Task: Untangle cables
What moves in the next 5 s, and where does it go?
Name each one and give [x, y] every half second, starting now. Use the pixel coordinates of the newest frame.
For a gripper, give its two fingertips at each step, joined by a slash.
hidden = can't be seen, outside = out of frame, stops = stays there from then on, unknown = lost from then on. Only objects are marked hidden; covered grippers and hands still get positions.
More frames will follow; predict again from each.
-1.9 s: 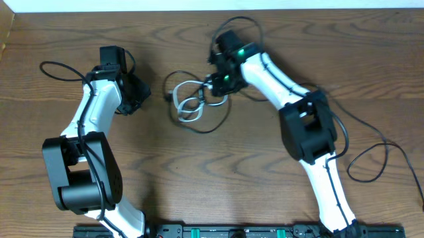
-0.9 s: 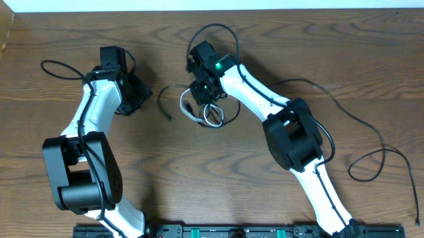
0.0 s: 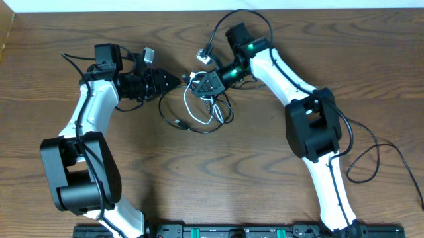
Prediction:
white cable: [203, 102] [197, 108] [197, 109] [186, 116] [192, 114] [198, 111] [204, 107] stops
short black cable: [197, 110] [192, 115] [197, 117] [193, 119] [199, 119] [203, 116] [207, 112] stops
robot's left gripper: [171, 86]/[180, 81] [179, 87]/[188, 83] [179, 92]/[185, 89] [178, 91]/[179, 90] [185, 87]/[186, 87] [187, 88]/[188, 87] [184, 87]/[185, 86] [179, 90]/[180, 89] [181, 93]/[190, 88] [185, 91]/[195, 86] [190, 90]/[191, 90]
robot's right gripper: [195, 93]/[195, 93] [189, 99]/[189, 99] [189, 98]/[189, 98] [191, 97]/[194, 94] [183, 103]/[187, 100] [195, 99]/[195, 99] [195, 93]/[195, 93] [200, 80]/[209, 79] [209, 83]/[221, 82] [202, 87]/[214, 85] [197, 89]/[210, 86]

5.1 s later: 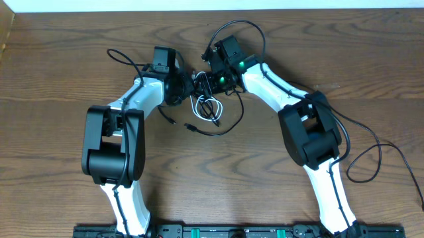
white cable: [205, 104] [203, 103] [192, 102] [182, 100] [179, 98] [180, 101] stops
short black cable: [206, 110] [204, 110] [197, 108] [190, 107] [191, 105] [190, 105] [188, 106] stops
long black cable: [346, 126] [344, 127] [326, 120] [307, 113] [306, 112] [305, 111] [304, 111] [303, 111] stops
robot's left gripper: [190, 90]/[191, 90] [185, 93]/[185, 92] [172, 95]/[173, 94] [151, 97]/[151, 97] [157, 93]/[157, 92] [165, 91]/[166, 90] [163, 92]/[165, 90] [157, 96]/[162, 91] [153, 96]/[159, 90] stops
robot's right gripper: [197, 90]/[209, 87] [192, 92]/[206, 88] [202, 88]/[216, 84] [206, 90]/[220, 86] [185, 84]/[196, 77] [174, 96]/[183, 83] [184, 100]/[187, 96] [197, 97]/[197, 97] [186, 87]/[190, 81] [167, 103]/[170, 95] [179, 99]/[183, 91]

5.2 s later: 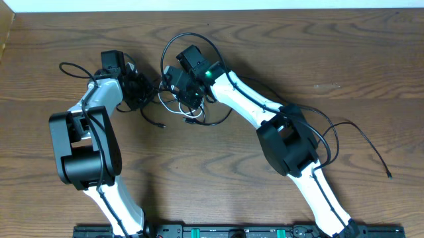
white cable: [180, 102] [179, 100] [183, 106] [184, 113] [183, 119] [184, 115] [187, 98] [186, 93] [186, 91] stops
short black cable: [185, 107] [184, 106] [184, 108] [188, 110] [187, 114] [186, 117] [196, 111] stops
robot's left gripper: [153, 96]/[159, 90] [152, 97]/[159, 89] [154, 95]/[162, 87] [157, 92]/[161, 88] [163, 87]/[164, 86] [159, 91]/[160, 90] [159, 92]/[160, 91] [157, 93]/[161, 90] [167, 82]/[174, 74] [172, 77]/[175, 75] [166, 78]/[169, 73]
robot's right gripper: [181, 101]/[185, 93] [182, 102]/[186, 93] [184, 102]/[184, 102] [186, 107]/[186, 107] [184, 121]/[184, 121] [188, 111]/[188, 111] [190, 95]/[190, 95] [188, 91]/[188, 91] [184, 90]/[184, 90] stops

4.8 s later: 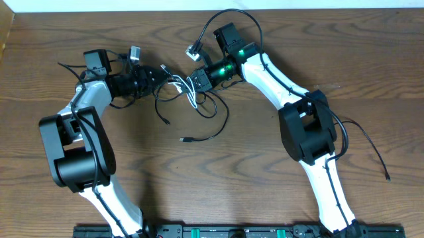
white cable: [185, 89] [185, 89] [183, 91] [184, 92] [185, 94] [185, 94] [178, 101] [175, 103] [175, 102] [181, 96] [196, 85]
short black cable: [196, 111] [195, 111] [193, 112] [192, 111] [192, 111] [192, 110] [186, 113] [186, 114] [190, 114] [195, 109] [201, 102]
robot's left gripper: [167, 77]/[169, 74] [165, 78]/[168, 73] [166, 77]/[168, 72] [154, 82]/[158, 75] [150, 79]/[151, 71] [162, 83]/[165, 75] [167, 81]/[168, 79] [166, 81]/[166, 80] [170, 73]/[170, 73] stops
robot's right gripper: [184, 88]/[184, 88] [184, 89]/[184, 89] [178, 95]/[178, 95] [184, 95]/[184, 95] [185, 94]/[185, 94] [185, 94]/[185, 94] [176, 103]/[176, 103] [175, 99]/[183, 94] [183, 87]/[194, 81] [180, 90]/[192, 82] [201, 79]/[214, 71]

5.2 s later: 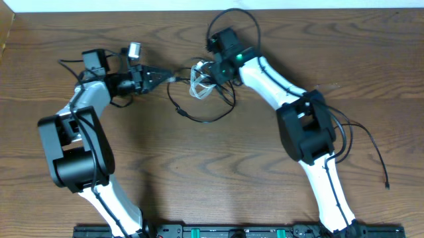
white cable: [201, 81] [222, 71] [225, 71] [214, 61] [203, 72] [195, 84] [195, 85] [196, 87] stops
short black cable: [203, 99] [224, 87] [229, 88] [222, 78] [207, 84] [195, 91] stops
long black cable: [313, 111] [319, 111] [320, 110] [318, 106] [307, 104] [298, 104] stops
robot's left gripper: [169, 72]/[169, 72] [145, 79]/[145, 79] [155, 83]/[156, 81] stops
robot's right gripper: [216, 73]/[229, 66] [245, 60]/[259, 57] [240, 58]/[258, 53] [221, 43]/[241, 33] [197, 39]/[209, 25] [207, 59]/[219, 50] [187, 69]/[202, 57] [202, 73]/[208, 68] [206, 78]/[212, 72] [187, 77]/[194, 71] [193, 60]/[198, 55]

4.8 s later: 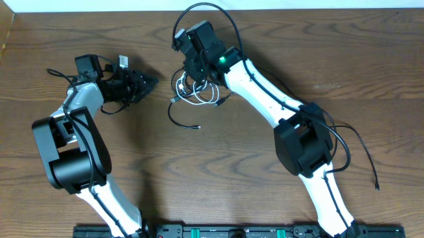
white cable: [196, 89] [196, 89] [196, 89] [195, 90] [194, 89] [184, 78] [183, 84] [193, 101] [199, 112] stops
short black cable: [193, 93] [193, 93] [193, 93] [193, 93] [193, 93] [193, 104] [198, 119] [198, 122] stops
long black cable: [299, 106] [299, 106] [299, 105] [299, 104] [299, 104] [294, 108] [287, 116] [288, 118] [293, 117] [296, 114] [297, 114]
robot's right gripper: [189, 64]/[193, 59] [187, 75]/[191, 70] [180, 98]/[185, 93] [185, 108]/[192, 101] [183, 102]/[183, 102] [161, 41]/[161, 41] outside [183, 48]/[187, 42] [182, 111]/[186, 108] [195, 120]/[200, 117] [199, 118]/[201, 117]

